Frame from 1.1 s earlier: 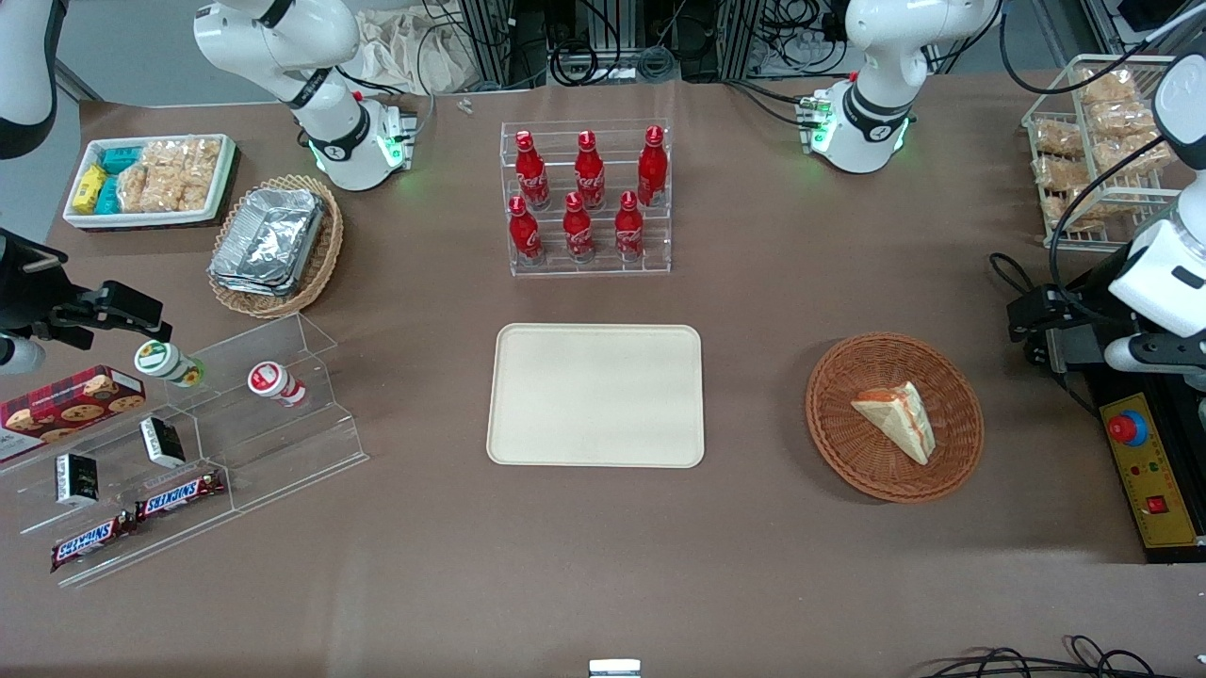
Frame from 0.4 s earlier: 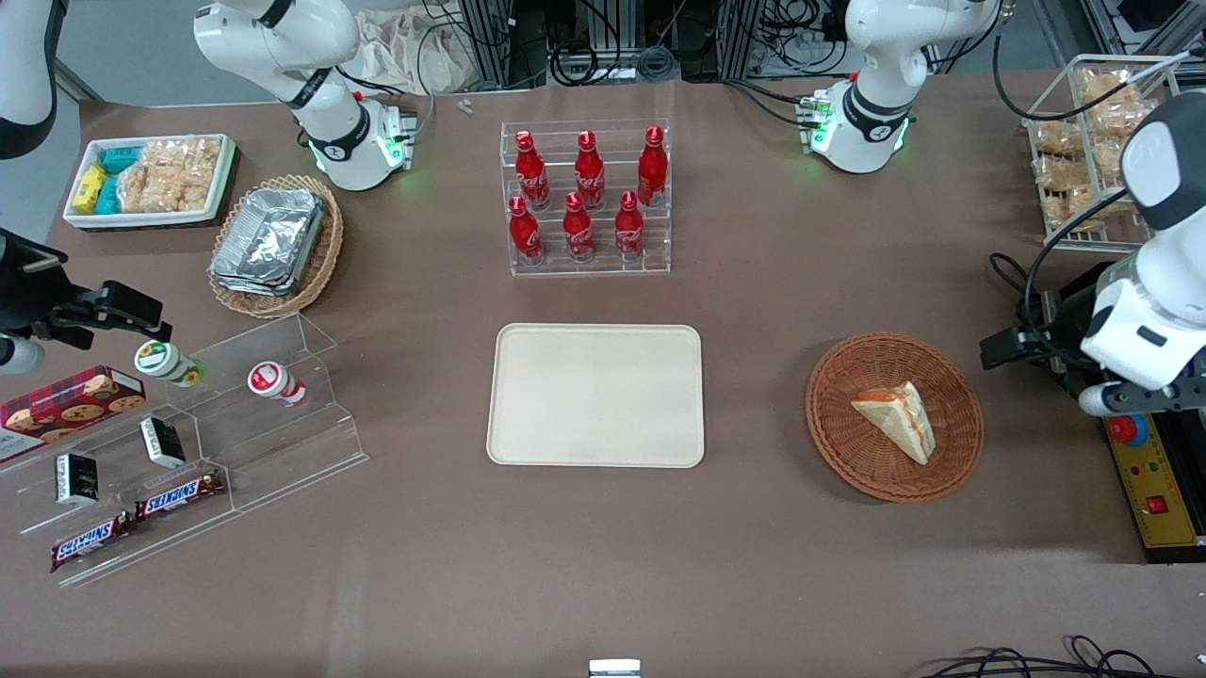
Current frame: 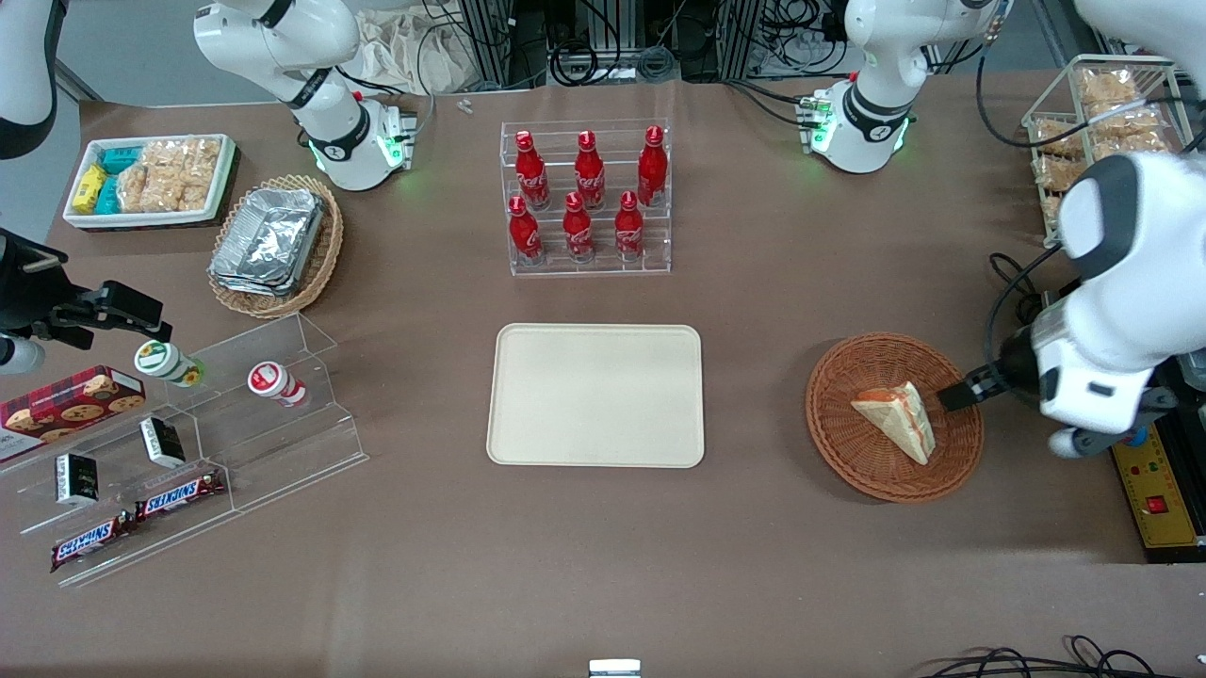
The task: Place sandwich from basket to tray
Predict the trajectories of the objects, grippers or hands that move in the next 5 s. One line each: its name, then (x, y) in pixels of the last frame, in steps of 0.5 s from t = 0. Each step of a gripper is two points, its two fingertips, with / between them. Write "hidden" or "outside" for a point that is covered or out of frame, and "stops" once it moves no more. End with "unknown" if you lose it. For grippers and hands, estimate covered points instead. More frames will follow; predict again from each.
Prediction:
wrapped triangular sandwich: (899, 416) (899, 416) (899, 416) (899, 416) (899, 416) (899, 416) (923, 404) (947, 391) (936, 378) (800, 367) (712, 360)
gripper: (951, 411)/(1004, 381) (914, 435)/(961, 399) (906, 435)/(947, 396) (916, 445)/(951, 405) (907, 449)/(939, 408) (894, 445)/(925, 407) (898, 438)/(912, 419) (918, 429)/(925, 422) (983, 381)/(991, 375) (808, 346)/(818, 343) (682, 355)/(691, 355)

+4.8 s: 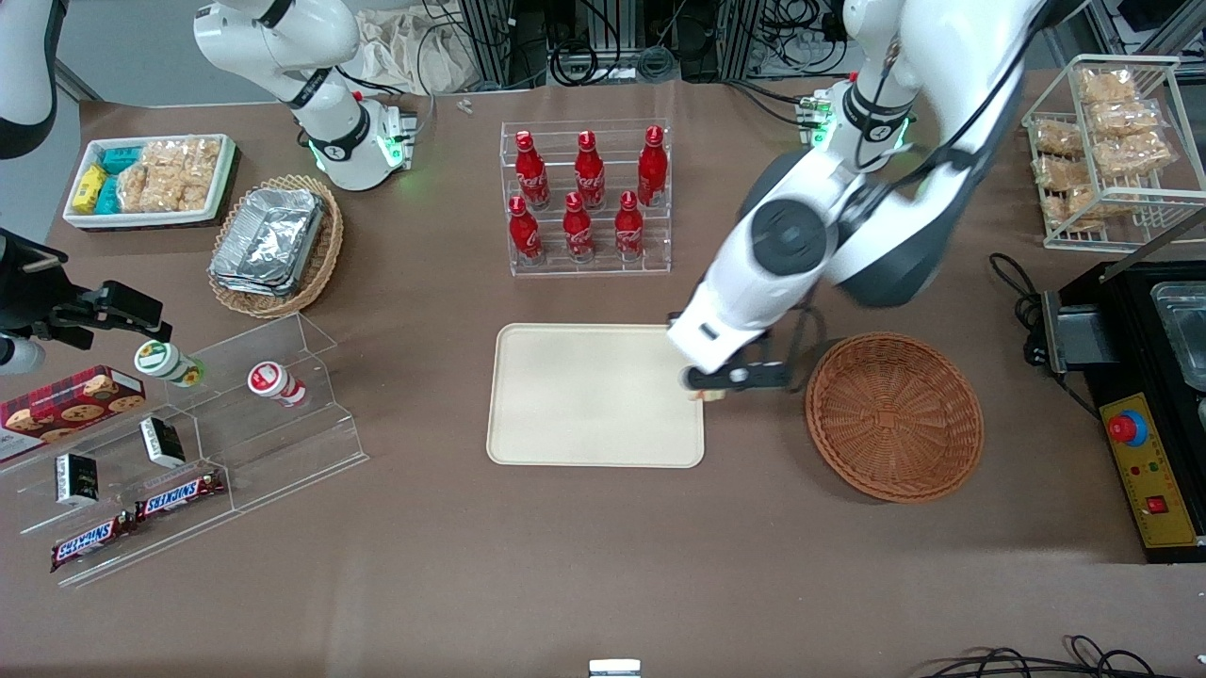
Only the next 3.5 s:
wrapped triangular sandwich: (712, 360) hidden hidden hidden (669, 388) stops
gripper: (701, 348)/(710, 348) (682, 374)/(690, 375) (671, 384)/(679, 384) (660, 385)/(688, 386) (679, 399)/(734, 397) (783, 387)/(846, 373) (871, 338)/(942, 329) (963, 306)/(1038, 307)

